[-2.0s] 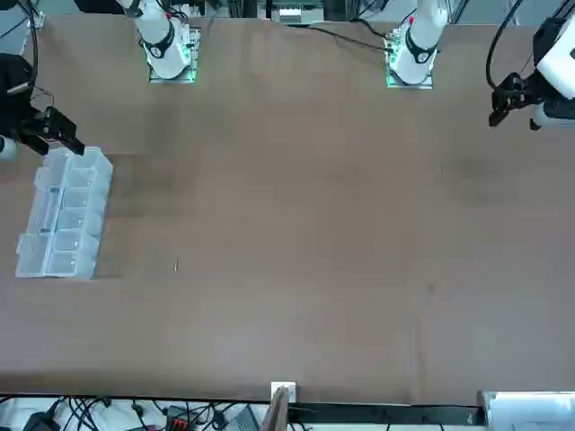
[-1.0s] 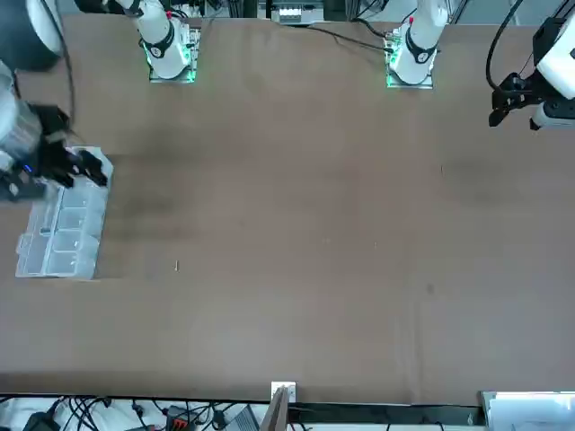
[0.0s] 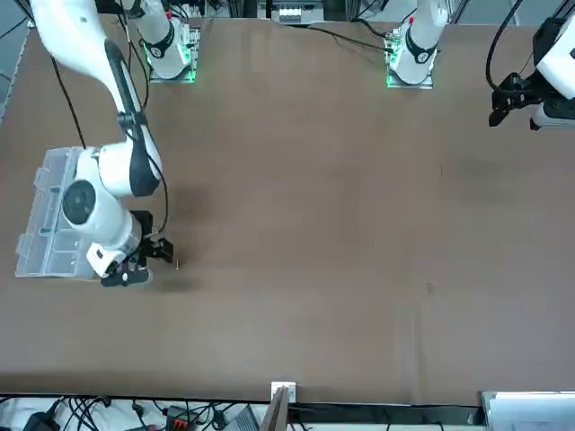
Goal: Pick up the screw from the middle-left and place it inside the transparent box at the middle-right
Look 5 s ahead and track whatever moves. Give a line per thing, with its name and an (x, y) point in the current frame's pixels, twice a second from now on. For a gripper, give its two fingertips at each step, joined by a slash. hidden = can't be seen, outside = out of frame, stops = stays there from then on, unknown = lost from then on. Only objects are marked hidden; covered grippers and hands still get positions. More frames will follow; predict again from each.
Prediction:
left gripper: (171, 262)/(146, 265) (177, 264)/(153, 266) (184, 265)/(161, 268) (187, 266)/(166, 269) (186, 268)/(169, 269) (185, 269)/(171, 270) (184, 270)/(172, 271) (184, 270)/(173, 271) stops

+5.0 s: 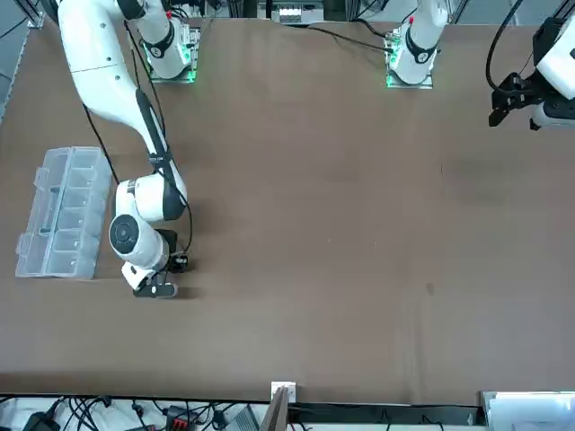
left gripper: (182, 270)/(177, 271) (172, 272)/(167, 273) (136, 259)/(130, 260) (92, 241)/(87, 242) (72, 227)/(68, 229) (65, 223)/(58, 224) (62, 225)/(46, 230) (60, 228)/(35, 236) (55, 220)/(24, 228) (49, 201)/(13, 207) (62, 176)/(27, 179)

